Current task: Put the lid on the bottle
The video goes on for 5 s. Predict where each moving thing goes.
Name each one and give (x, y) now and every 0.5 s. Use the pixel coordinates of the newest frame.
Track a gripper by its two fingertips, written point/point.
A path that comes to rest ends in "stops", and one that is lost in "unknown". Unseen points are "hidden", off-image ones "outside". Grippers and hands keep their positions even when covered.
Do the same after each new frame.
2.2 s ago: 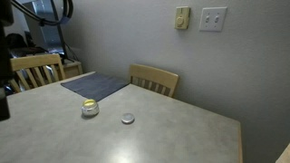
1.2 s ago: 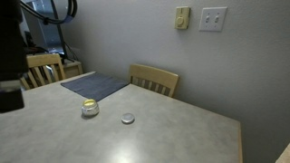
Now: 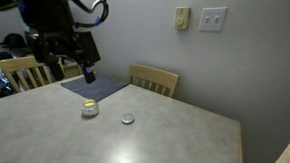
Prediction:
gripper: (91, 80)/(62, 79) (92, 80)/(63, 78) (96, 76)/(71, 71) (113, 81)/(98, 74) (121, 85)/(109, 77) (125, 93)/(114, 83) (127, 109)/(118, 98) (130, 112)/(124, 101) (132, 113)/(127, 102) (133, 118)/(127, 106) (132, 119)/(128, 107)

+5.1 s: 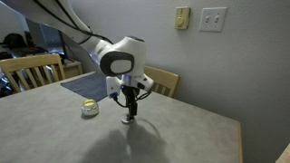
silver round lid: (128, 119) (128, 118) (127, 119) (126, 120) (125, 122) stops
gripper: (131, 119)/(128, 107) (129, 120)/(129, 110) (128, 121)/(130, 111) (127, 123)/(129, 112) (126, 125)/(128, 113) (124, 125)/(126, 113) (122, 123)/(124, 110) (125, 125)/(124, 112) (125, 126)/(124, 114) stops

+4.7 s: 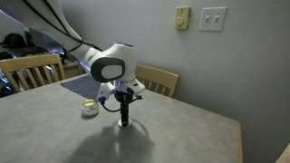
silver round lid: (125, 123) (125, 125) (126, 125) (126, 125) (126, 125) (126, 125) (125, 124) (124, 123) (118, 119) (113, 111) (112, 104)
gripper: (125, 126)/(124, 114) (124, 129)/(124, 116) (123, 132)/(124, 118) (125, 133)/(125, 119) (122, 131)/(122, 118) (123, 131)/(123, 117) (126, 132)/(126, 119) (126, 129)/(126, 119) (119, 125)/(118, 117) (115, 112)/(113, 108) (114, 106)/(110, 103)

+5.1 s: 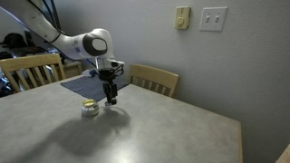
silver round lid: (111, 103) (107, 101) (105, 101) (96, 100) (92, 99) (90, 98) (90, 100) (89, 104) (90, 103) (92, 101) (93, 99)
gripper: (114, 104)/(110, 102) (111, 102)/(104, 100) (110, 102)/(102, 101) (102, 99)/(94, 99) (97, 100)/(88, 99) (97, 97)/(86, 97) (97, 100)/(85, 99) (96, 106)/(84, 105) (97, 106)/(84, 105) (98, 101)/(86, 101) (99, 99)/(87, 99)

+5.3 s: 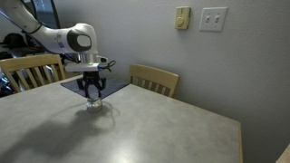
silver round lid: (93, 97) (96, 96) (96, 95) (95, 94) (94, 92) (93, 90) (92, 91) (90, 93) stops
gripper: (100, 97)/(88, 97) (103, 96)/(91, 96) (102, 95)/(91, 95) (101, 95)/(90, 94) (99, 92)/(89, 91) (97, 90)/(89, 87) (98, 92)/(92, 88) (93, 96)/(90, 91) stops

